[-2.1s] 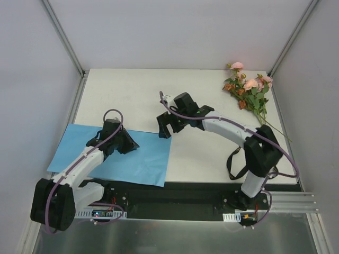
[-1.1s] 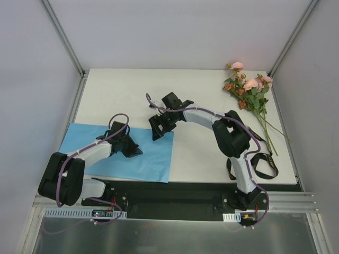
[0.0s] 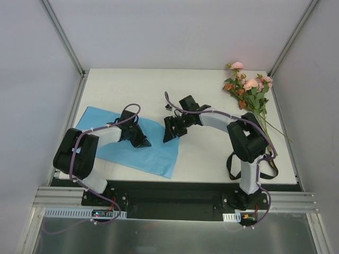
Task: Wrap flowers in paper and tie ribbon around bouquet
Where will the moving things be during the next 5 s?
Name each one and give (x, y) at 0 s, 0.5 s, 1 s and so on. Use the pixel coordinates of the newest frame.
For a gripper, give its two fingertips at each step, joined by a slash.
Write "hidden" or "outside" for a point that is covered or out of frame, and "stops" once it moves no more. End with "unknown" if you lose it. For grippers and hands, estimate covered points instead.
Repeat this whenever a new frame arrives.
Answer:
blue wrapping paper: (126, 142) (131, 138) (132, 138) (132, 138) (132, 138) (133, 138) (146, 132) (148, 134) (145, 141) (148, 141) (161, 131)
robot's left gripper: (149, 146)/(149, 146) (154, 143)/(154, 143) (154, 143)/(154, 143) (154, 143)/(154, 143) (154, 143)/(154, 143) (154, 143)/(154, 143) (160, 138)/(160, 138) (145, 119)/(153, 117) (125, 129)/(132, 126) (117, 127)/(124, 124) (144, 143)/(147, 141)
robot's right gripper: (164, 141)/(171, 139) (171, 133)/(180, 132) (174, 133)/(185, 132) (174, 132)/(185, 131) (174, 133)/(184, 136) (170, 128)/(179, 132) (184, 128)/(184, 128) (189, 112)/(189, 112) (161, 171)/(161, 171) (165, 145)/(165, 145) (207, 109)/(207, 109)

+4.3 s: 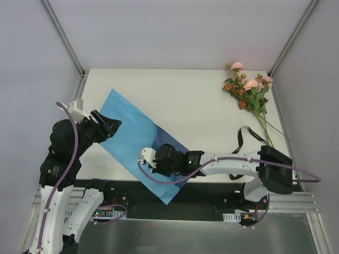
blue wrapping paper: (144, 145) (156, 135) (169, 124) (172, 118) (168, 114) (164, 131) (146, 132) (150, 118) (173, 104) (190, 110) (183, 117)
robot's left gripper: (113, 124)/(121, 121) (134, 144)/(140, 141) (160, 147)/(163, 145) (163, 156)/(166, 155) (157, 121)/(161, 119) (126, 133)/(132, 128) (120, 128)/(129, 123) (135, 152)/(138, 151) (160, 121)/(162, 119) (153, 126)/(156, 123) (124, 130)/(130, 125)
robot's right gripper: (156, 168)/(156, 168) (199, 114)/(199, 114) (209, 97)/(209, 97) (206, 101)/(206, 101) (193, 124)/(193, 124) (163, 151)/(163, 151) (150, 155)/(150, 155) (171, 127)/(171, 127) (178, 125)/(178, 125) (163, 148)/(163, 148) (148, 153)/(148, 153)

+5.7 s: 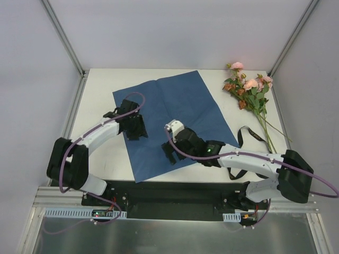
blue wrapping paper: (172, 126) (172, 126) (167, 125) (162, 123) stops
peach rose stem: (256, 100) (256, 100) (256, 100) (256, 100) (256, 100) (256, 99) (256, 97) (256, 93) (265, 73) (209, 61) (168, 89)
robot's left gripper: (140, 138)/(147, 136) (141, 145)/(148, 143) (142, 148)/(148, 146) (147, 144)/(157, 141) (162, 134)/(170, 135) (163, 143)/(169, 147) (162, 145)/(169, 149) (160, 143)/(167, 146) (151, 140)/(159, 139) (144, 148)/(152, 143) (145, 159)/(151, 153)
robot's right gripper: (166, 155)/(180, 144) (206, 155)/(219, 156) (204, 142)/(216, 144) (217, 126)/(234, 129) (258, 114)/(268, 114) (256, 121)/(261, 120) (258, 123)/(261, 122) (261, 118)/(261, 118) (259, 99)/(260, 99) (199, 83)/(200, 83) (162, 107)/(162, 107)

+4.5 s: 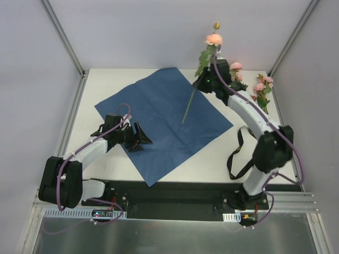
peach rose stem: (206, 60) (166, 90) (161, 94) (156, 97) (152, 98) (148, 98) (150, 98) (155, 98) stops
robot's left gripper: (144, 148)/(152, 142) (144, 159)/(151, 154) (144, 161)/(150, 155) (143, 161)/(149, 155) (142, 161)/(149, 155) (142, 160)/(149, 154) (141, 160)/(148, 154) (141, 159)/(148, 154) (143, 153)/(152, 148) (169, 135)/(176, 133) (172, 143)/(179, 139)
robot's right gripper: (193, 85)/(193, 85) (161, 106)/(161, 107) (158, 113)/(158, 113) (152, 116)/(152, 116) (150, 114)/(152, 115) (149, 113)/(152, 114) (149, 113)/(149, 113) (151, 113)/(151, 113) (161, 111)/(172, 110) (262, 102)/(271, 102) (259, 116)/(265, 115)

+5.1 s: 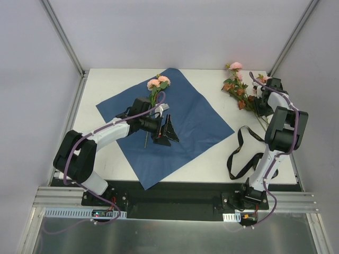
rust-orange flower stem: (246, 100) (248, 99) (231, 99) (201, 99) (171, 99) (158, 97) stops
robot's left gripper: (172, 144)/(179, 140) (173, 142)/(180, 139) (169, 141)/(176, 139) (142, 136)/(150, 132) (139, 150)/(147, 144) (140, 154)/(147, 149) (141, 156)/(148, 151) (141, 156)/(148, 151) (141, 156)/(149, 150) (157, 145)/(166, 142) (168, 150)/(174, 147)
robot's right gripper: (260, 117)/(265, 116) (261, 116)/(261, 116) (264, 99)/(264, 99) (205, 102)/(205, 102) (155, 116)/(155, 116) (155, 114)/(155, 114) (154, 112)/(154, 112) (154, 112)/(156, 113) (159, 111)/(165, 112) (246, 95)/(255, 99) (264, 118)/(268, 120)

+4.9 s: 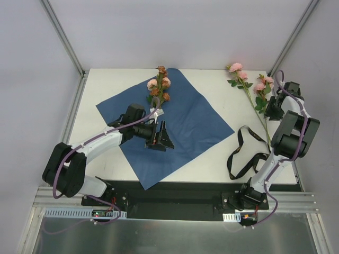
leafy pink rose stem with bud: (264, 99) (266, 99) (272, 91) (254, 77) (178, 103) (174, 109) (174, 109) (175, 106) (175, 101) (172, 97) (172, 97)
robot's left gripper: (167, 149)/(174, 147) (164, 146)/(171, 143) (156, 136)/(162, 133) (153, 136)/(159, 133) (139, 132)/(147, 129) (139, 140)/(147, 136) (144, 151)/(149, 147) (144, 155)/(149, 150) (145, 155)/(150, 150) (145, 154)/(150, 149) (144, 141)/(153, 135)
robot's right gripper: (265, 117)/(269, 119) (265, 119)/(266, 120) (273, 109)/(273, 109) (252, 92)/(252, 92) (183, 108)/(183, 108) (168, 109)/(172, 110) (169, 121)/(177, 122) (174, 119)/(174, 119) (172, 103)/(172, 103) (170, 107)/(170, 107) (181, 105)/(191, 105)

